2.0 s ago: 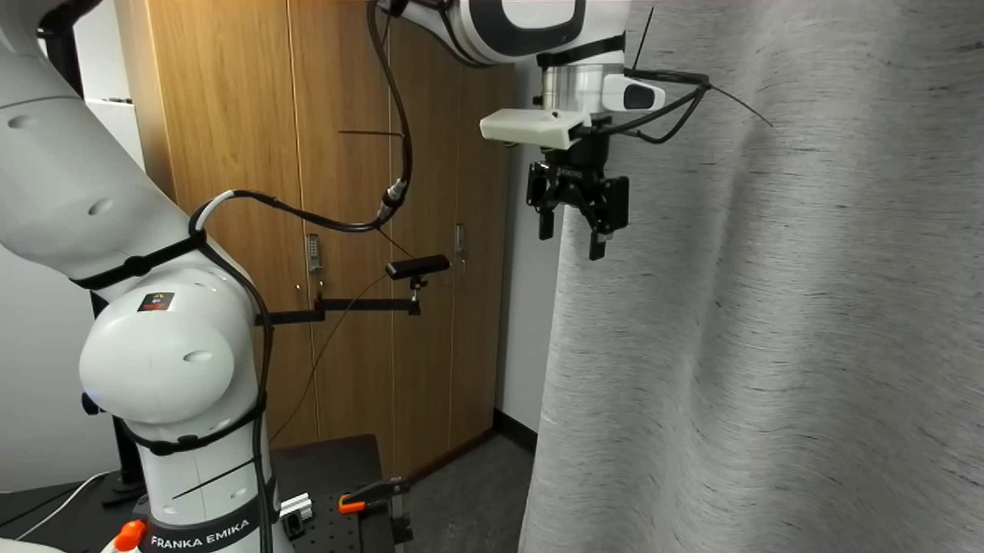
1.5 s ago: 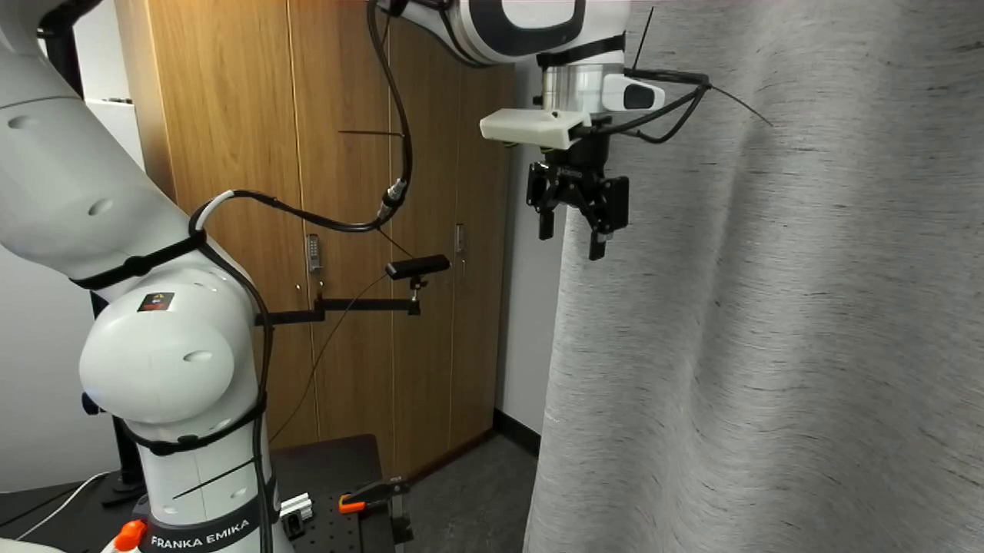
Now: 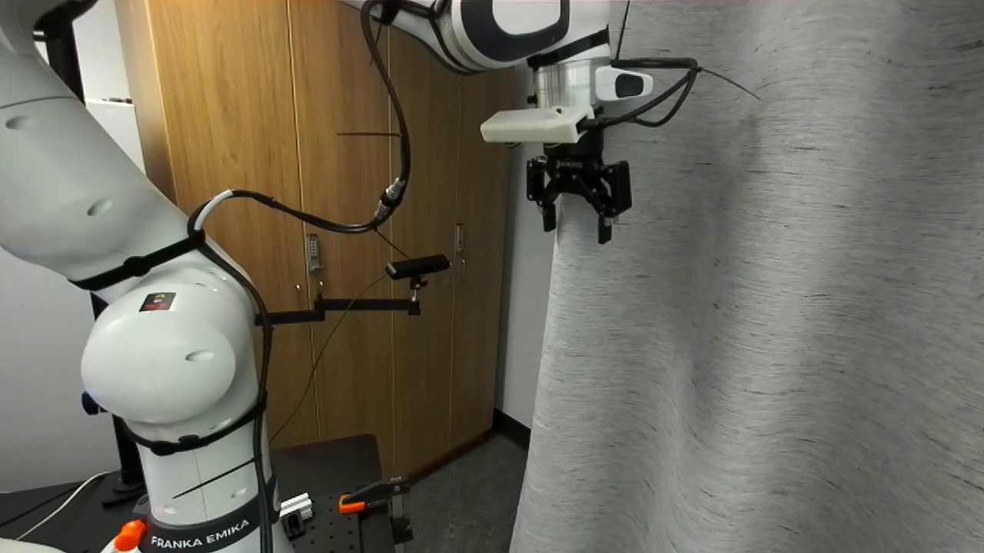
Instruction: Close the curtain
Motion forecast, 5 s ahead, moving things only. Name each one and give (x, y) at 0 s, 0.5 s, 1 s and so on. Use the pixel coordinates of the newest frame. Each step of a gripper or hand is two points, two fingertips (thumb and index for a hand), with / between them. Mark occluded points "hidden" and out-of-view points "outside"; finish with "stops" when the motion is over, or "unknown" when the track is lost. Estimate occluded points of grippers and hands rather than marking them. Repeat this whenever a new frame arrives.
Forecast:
grey curtain: (763, 281) (765, 281) (767, 281) (769, 281) (769, 281) (766, 281) (761, 281) (754, 281) (747, 281) (742, 281) (737, 281)
black robot gripper: (549, 229)/(604, 241) (549, 199)/(607, 199) (548, 170)/(608, 158) (561, 151)/(622, 132) (568, 150)/(628, 131) (561, 151)/(612, 142) (554, 147)/(588, 148) (546, 144)/(565, 150) (537, 143)/(546, 148) (530, 136)/(538, 141) (520, 128)/(527, 132)

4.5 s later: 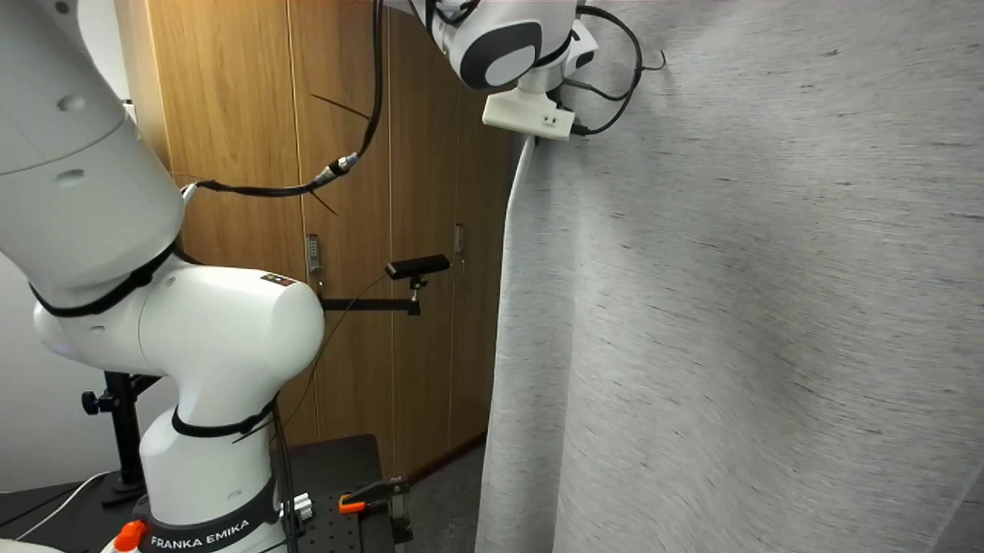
black robot gripper: (530, 137)/(538, 141) (520, 128)/(528, 133) (509, 123)/(517, 128) (512, 122)/(520, 127) (515, 120)/(523, 124) (515, 120)/(523, 124) (518, 120)/(526, 124) (522, 119)/(530, 123) (534, 126)/(540, 131) (554, 131)/(560, 133) (560, 134)/(568, 135)
human hand: outside outside outside outside (3, 276)/(23, 310) (0, 290)/(14, 312) (2, 287)/(18, 309) (3, 260)/(18, 275) outside outside outside

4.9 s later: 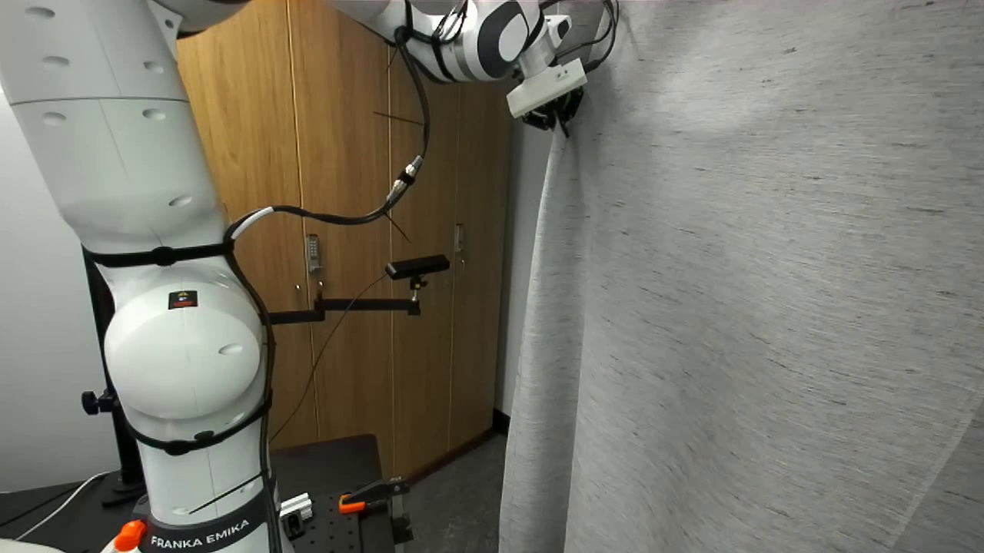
black robot gripper: (561, 134)/(569, 135) (554, 133)/(562, 135) (544, 128)/(550, 131) stops

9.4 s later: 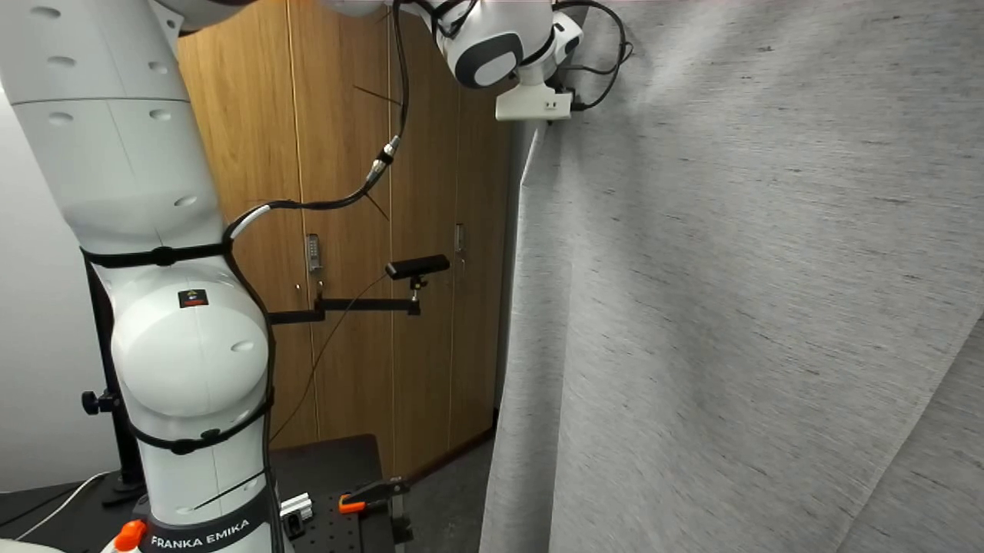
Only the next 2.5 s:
grey curtain: (747, 281) (744, 280) (741, 280) (731, 280) (721, 281) (716, 282)
black robot gripper: (543, 121)/(550, 124) (533, 111)/(540, 114) (522, 101)/(530, 104) (505, 96)/(513, 99) (489, 96)/(496, 99) (480, 97)/(488, 101)

